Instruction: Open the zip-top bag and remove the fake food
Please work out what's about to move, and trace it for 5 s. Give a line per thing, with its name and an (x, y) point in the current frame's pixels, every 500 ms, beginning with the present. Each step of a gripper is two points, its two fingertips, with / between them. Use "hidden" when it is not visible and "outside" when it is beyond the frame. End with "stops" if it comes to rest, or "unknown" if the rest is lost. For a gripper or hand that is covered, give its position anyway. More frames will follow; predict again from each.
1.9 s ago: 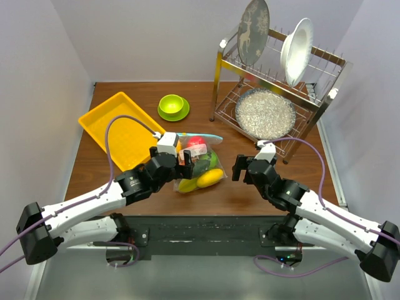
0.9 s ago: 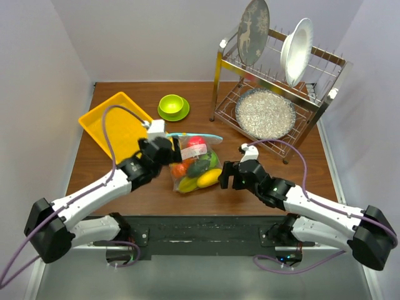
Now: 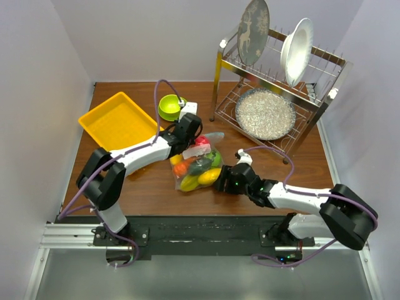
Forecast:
clear zip-top bag with blue seal: (198, 161) (208, 166) stops
red fake apple: (201, 144) (203, 151) (201, 160) (201, 160) (201, 162) stops
yellow fake mango: (176, 154) (188, 172) (210, 186) (209, 186) (212, 185) (215, 185) stops
fake orange: (181, 169) (204, 177) (200, 174) (200, 174) (202, 177) (204, 177) stops
small orange fake pumpkin: (190, 163) (206, 171) (223, 174) hidden hidden (223, 170) stops
dark green fake avocado: (200, 166) (216, 162) (217, 156) (217, 155) (217, 154) stops
green fake lime: (213, 158) (216, 150) (201, 151) (201, 151) (200, 152) (199, 154) stops
long yellow fake fruit: (211, 176) (228, 161) (216, 146) (216, 146) (214, 147) (212, 147) (212, 146) stops
yellow-green fake starfruit: (190, 182) (219, 181) (234, 166) (233, 165) (234, 163) (232, 160) (231, 159) stops
robot's left gripper: (186, 136)/(189, 136) (192, 159)/(194, 159) (175, 161)/(185, 160) (180, 184)/(187, 184) (200, 194)/(200, 194) (202, 196)/(202, 196) (197, 192)/(200, 193) (200, 185)/(205, 186) (201, 179)/(207, 179) stops
robot's right gripper: (214, 183)/(226, 185) (232, 166)/(246, 170) (224, 154)/(240, 156) (206, 189)/(220, 185) (203, 196)/(217, 193) (203, 204)/(216, 202) (207, 202)/(209, 202) (208, 202)/(208, 202) stops

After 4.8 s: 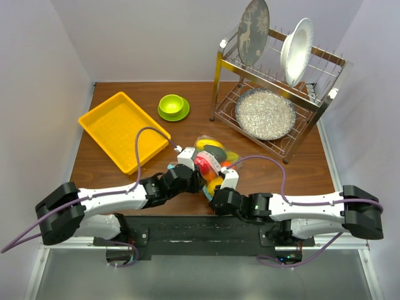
robot's left gripper: (202, 180)/(205, 181) (198, 181)/(199, 181) (187, 178)/(188, 178) (172, 164)/(173, 164) (166, 161)/(170, 160) (170, 179)/(176, 178) (182, 178)/(185, 178) stops
robot's right gripper: (210, 204)/(210, 204) (211, 203)/(211, 203) (211, 201)/(211, 201) (216, 202)/(216, 202) (214, 202)/(214, 202) (208, 202)/(208, 202) (206, 203)/(206, 203) (205, 203)/(205, 203) (205, 203)/(205, 203) (191, 191)/(207, 182) (198, 183)/(200, 181)

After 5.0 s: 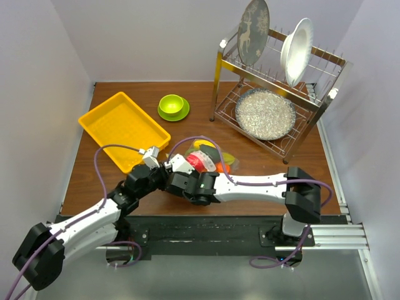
red fake apple: (195, 163) (196, 162) (197, 161) (198, 160) (196, 158) (195, 158) (197, 159) (202, 160) (205, 161) stops
yellow fake mango: hidden hidden hidden (198, 183) (196, 180) (194, 179) (195, 181) (202, 184) (206, 184) stops
robot's left gripper: (182, 177)/(184, 177) (182, 178)/(184, 177) (185, 173)/(187, 172) (184, 163)/(187, 163) (180, 157)/(188, 158) (180, 150)/(191, 153) (186, 152)/(200, 161) (194, 161)/(207, 170) (198, 161)/(210, 166) (199, 161)/(210, 165) (198, 162)/(212, 168)
robot's right gripper: (198, 182)/(200, 181) (197, 179)/(200, 177) (197, 173)/(197, 173) (196, 166)/(196, 166) (196, 162)/(196, 162) (195, 160)/(195, 160) (197, 161)/(197, 161) (202, 170)/(202, 170) (201, 170)/(215, 165) (213, 141)/(227, 143) (209, 151)/(212, 151)

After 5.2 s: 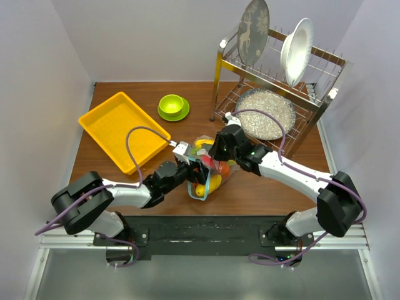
clear zip-top bag with blue seal: (211, 166) (211, 166) (211, 165) (211, 164) (214, 164) (218, 165) stops
red fake apple: (207, 163) (205, 164) (201, 164) (195, 167) (180, 162) (155, 144) (145, 138) (150, 140) stops
yellow fake mango: (209, 186) (209, 184) (211, 184) (210, 184) (214, 183) (220, 183) stops
fake orange: (199, 179) (200, 178) (202, 175) (202, 172) (206, 171) (211, 171) stops
small orange fake pumpkin: (222, 169) (223, 169) (223, 168) (223, 168) (227, 167) (233, 168) (234, 169) (234, 169) (234, 169) (234, 168) hidden
dark green fake avocado: (214, 152) (215, 151) (217, 150) (217, 149) (222, 149) (228, 149) stops
green fake lime: (198, 153) (199, 153) (199, 153) (201, 152) (206, 152) (211, 152) stops
long yellow fake fruit: (208, 145) (208, 144) (210, 143) (212, 142) (218, 141) (225, 141) stops
robot's left gripper: (200, 162)/(214, 169) (201, 162)/(216, 167) (195, 162)/(211, 167) (187, 168)/(203, 172) (173, 171)/(190, 172) (142, 147)/(159, 139) (136, 142)/(152, 132) (135, 142)/(149, 134) (184, 179)/(190, 180) (207, 187)/(213, 190) (211, 180)/(223, 189)
robot's right gripper: (209, 153)/(209, 153) (210, 153)/(210, 153) (217, 151)/(217, 151) (219, 150)/(219, 150) (225, 150)/(225, 150) (232, 147)/(232, 147) (232, 152)/(232, 152) (229, 152)/(234, 152) (228, 171)/(232, 171) (231, 176)/(234, 176) (235, 180)/(236, 180)

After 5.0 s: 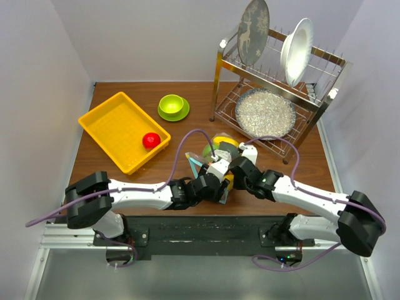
yellow fake mango: (223, 184) (224, 183) (224, 183) (220, 179) (209, 182) hidden hidden (135, 138) (122, 141) stops
robot's left gripper: (211, 180)/(223, 189) (213, 182)/(226, 194) (215, 184)/(225, 193) (211, 181)/(222, 188) (198, 187)/(210, 193) (166, 176)/(180, 179) (129, 138)/(142, 133) (125, 137)/(141, 128) (149, 145)/(158, 143) (192, 177)/(198, 179) (202, 164)/(214, 171)
robot's right gripper: (235, 180)/(236, 180) (233, 180)/(234, 179) (231, 180)/(235, 180) (231, 181)/(235, 181) (228, 178)/(236, 178) (225, 176)/(234, 176) (225, 176)/(234, 176) (223, 174)/(236, 173) (223, 167)/(237, 166) (225, 152)/(238, 152) (221, 143)/(234, 143)

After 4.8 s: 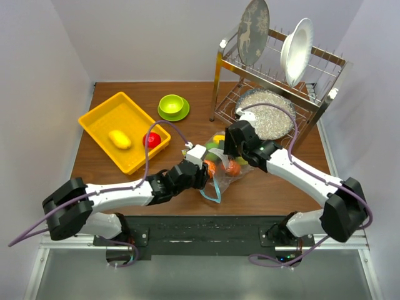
fake orange: (208, 169) (211, 171) (214, 172) (211, 172) (199, 176) (150, 134) (135, 121) (136, 126) stops
robot's left gripper: (201, 172)/(209, 175) (200, 162)/(215, 171) (202, 164)/(218, 174) (205, 167)/(219, 175) (193, 175)/(208, 181) (150, 146)/(167, 142) (127, 121)/(140, 111) (127, 130)/(141, 121) (131, 130)/(143, 123) (188, 173)/(190, 173) (204, 180)/(206, 180)
robot's right gripper: (226, 146)/(239, 146) (220, 144)/(231, 143) (219, 144)/(231, 144) (220, 145)/(232, 145) (221, 145)/(232, 145) (221, 147)/(233, 146) (222, 149)/(234, 148) (220, 149)/(236, 148) (222, 148)/(239, 146) (236, 159)/(250, 158) (240, 159)/(245, 160)

